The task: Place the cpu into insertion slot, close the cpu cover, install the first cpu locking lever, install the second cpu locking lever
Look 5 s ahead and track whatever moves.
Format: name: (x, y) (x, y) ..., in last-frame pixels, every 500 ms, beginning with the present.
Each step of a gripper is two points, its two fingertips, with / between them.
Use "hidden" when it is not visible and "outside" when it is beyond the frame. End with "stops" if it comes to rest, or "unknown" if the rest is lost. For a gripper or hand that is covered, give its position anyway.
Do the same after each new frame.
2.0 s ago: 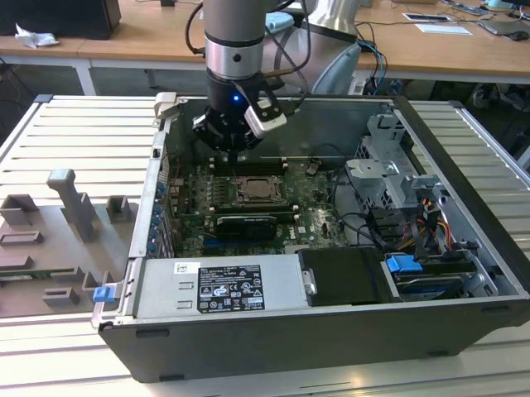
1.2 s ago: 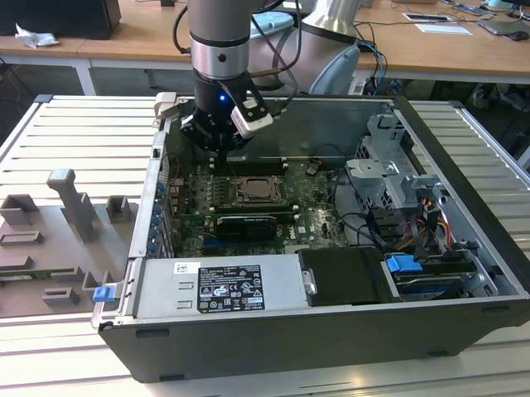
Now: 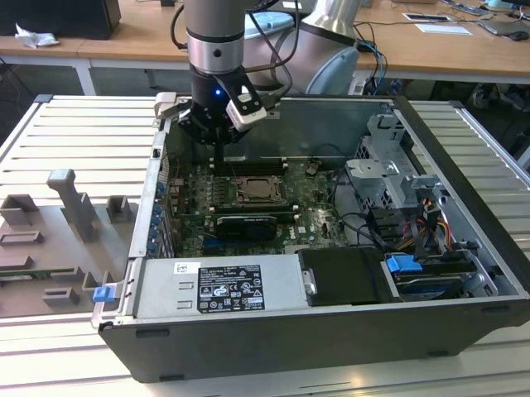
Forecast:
first metal cpu locking lever: (233, 168) (233, 168) (235, 168) (239, 169) (244, 169) (249, 170) (253, 170) (253, 172) stops
gripper: (220, 161)/(220, 161) (221, 160)/(221, 160) (226, 161)/(226, 161) (244, 161)/(244, 161) (255, 158)/(254, 158) (255, 162)/(255, 162) (259, 165)/(258, 165) (261, 166)/(261, 166) (263, 169)/(263, 169) (264, 171)/(264, 171) (265, 173)/(265, 173)

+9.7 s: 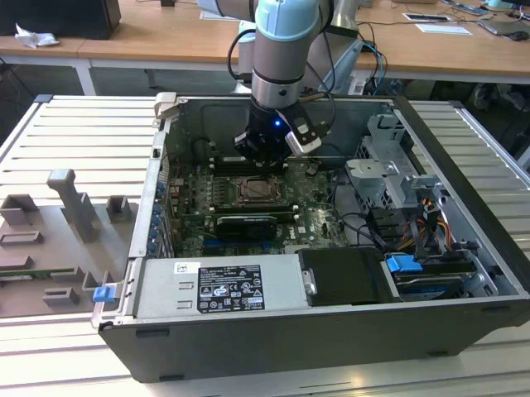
gripper: (265, 175)/(265, 175) (265, 176)/(265, 176) (265, 178)/(265, 178) (265, 179)/(265, 179) (266, 177)/(265, 177) (266, 173)/(266, 173) (266, 174)/(266, 174) (266, 175)/(266, 175) (267, 177)/(266, 177) (267, 175)/(267, 175) (268, 163)/(268, 164)

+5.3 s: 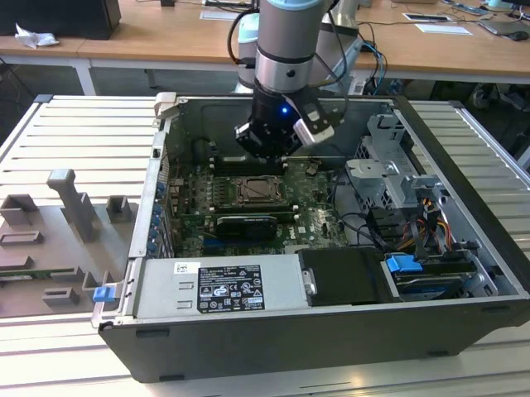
second metal cpu locking lever: (256, 191) (256, 191) (256, 191) (256, 192) (256, 195) (255, 198) (255, 200) stops
gripper: (270, 173)/(269, 173) (270, 183)/(270, 183) (271, 190)/(271, 190) (270, 195)/(270, 195) (259, 196)/(259, 196) (249, 199)/(249, 199) (248, 200)/(248, 200) (244, 202)/(243, 202) (242, 203)/(242, 203) (239, 203)/(239, 203) (237, 204)/(237, 204)

